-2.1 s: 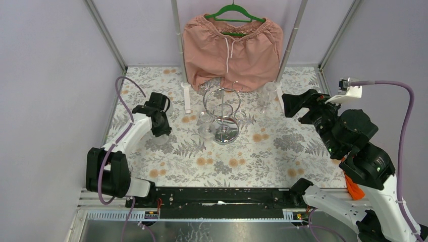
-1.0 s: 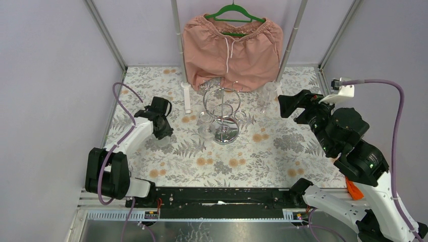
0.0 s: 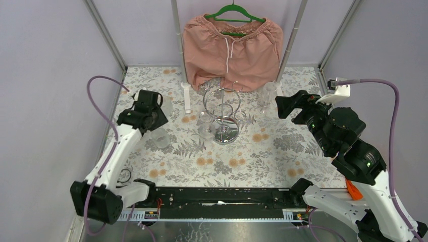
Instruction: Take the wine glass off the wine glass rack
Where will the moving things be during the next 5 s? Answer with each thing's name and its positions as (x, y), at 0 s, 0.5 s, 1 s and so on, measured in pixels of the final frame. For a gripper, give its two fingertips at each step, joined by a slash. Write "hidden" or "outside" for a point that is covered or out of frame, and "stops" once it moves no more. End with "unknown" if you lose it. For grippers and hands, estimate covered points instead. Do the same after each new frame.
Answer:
robot's left gripper: (160, 123)/(165, 120) (185, 101)/(189, 97) (191, 103)/(195, 99) (194, 115)/(198, 110) (197, 119)/(201, 115) (201, 118)/(203, 117) (201, 119)/(202, 118) (202, 119)/(202, 119) (202, 118)/(202, 118) (201, 119)/(201, 119) (197, 117)/(197, 117)

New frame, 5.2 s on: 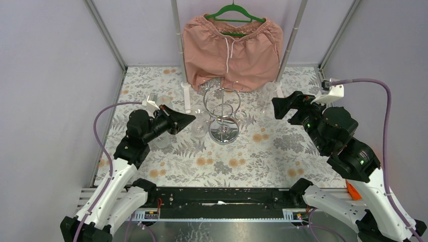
clear wine glass: (199, 124) (194, 122) (200, 108) (213, 85) (226, 63) (234, 61) (219, 52) (207, 47) stops
robot's left gripper: (196, 117)/(196, 117) (192, 116)/(192, 116) (184, 108)/(184, 108) (188, 87)/(188, 87) (206, 59)/(206, 59) (210, 57)/(210, 57) (189, 49)/(189, 49) (176, 46)/(176, 46) stops
robot's right gripper: (273, 98)/(293, 100) (269, 98)/(289, 100) (259, 100)/(278, 102) (256, 103)/(273, 105) (260, 101)/(273, 102) (253, 98)/(266, 93) (239, 88)/(250, 75) (234, 67)/(240, 58) (238, 49)/(237, 42) (235, 47)/(232, 43) (236, 43)/(226, 44)

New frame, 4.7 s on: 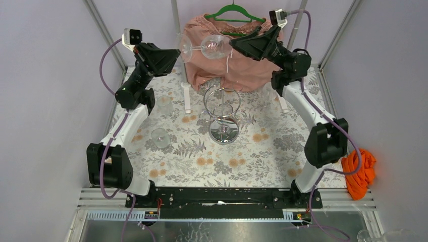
clear wine glass: (207, 47) (211, 47) (216, 46) (219, 52) (221, 61) (229, 65) (253, 68) (279, 77) (291, 91) (292, 104) (289, 109)
robot's left gripper: (175, 48)/(175, 48) (176, 47)/(176, 47) (184, 47)/(184, 47) (183, 45)/(181, 45) (191, 51)/(177, 52) (192, 49)/(186, 46) (172, 58)/(180, 52) (163, 71)/(174, 65) (162, 74)/(173, 68) (161, 77)/(172, 72) (161, 78)/(173, 72)
robot's right gripper: (236, 43)/(228, 41) (239, 40)/(227, 42) (232, 41)/(226, 43) (236, 44)/(234, 44) (236, 59)/(235, 58) (242, 65)/(241, 64) (260, 69)/(261, 69) (281, 75)/(283, 75) (289, 89)/(291, 89) (286, 102)/(288, 102) (283, 108)/(285, 108)

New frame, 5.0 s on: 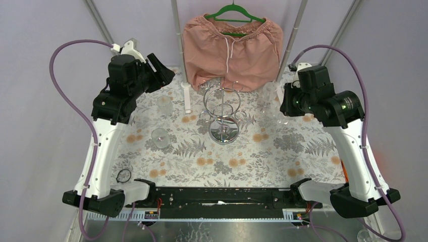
clear wine glass: (288, 110) (275, 117) (273, 121) (268, 127) (266, 128) (263, 131) (260, 133) (258, 135) stops
robot's left gripper: (162, 78)/(173, 72) (163, 78)/(174, 73) (163, 80)/(174, 74) (163, 80)/(174, 75) (163, 81)/(175, 76) (163, 81)/(175, 76) (164, 83)/(175, 77) stops
robot's right gripper: (282, 109)/(284, 109) (269, 115)/(271, 114) (266, 120)/(269, 120) (262, 126)/(264, 125) (259, 127)/(261, 127) (256, 130)/(258, 130) (254, 134)/(256, 133) (252, 137)/(254, 136) (251, 138)/(253, 138) stops

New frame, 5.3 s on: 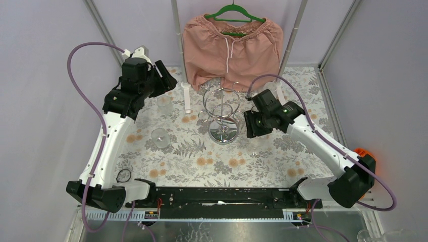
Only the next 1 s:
robot's right gripper: (248, 136)/(256, 134) (254, 123)/(264, 121) (279, 107)/(293, 108)

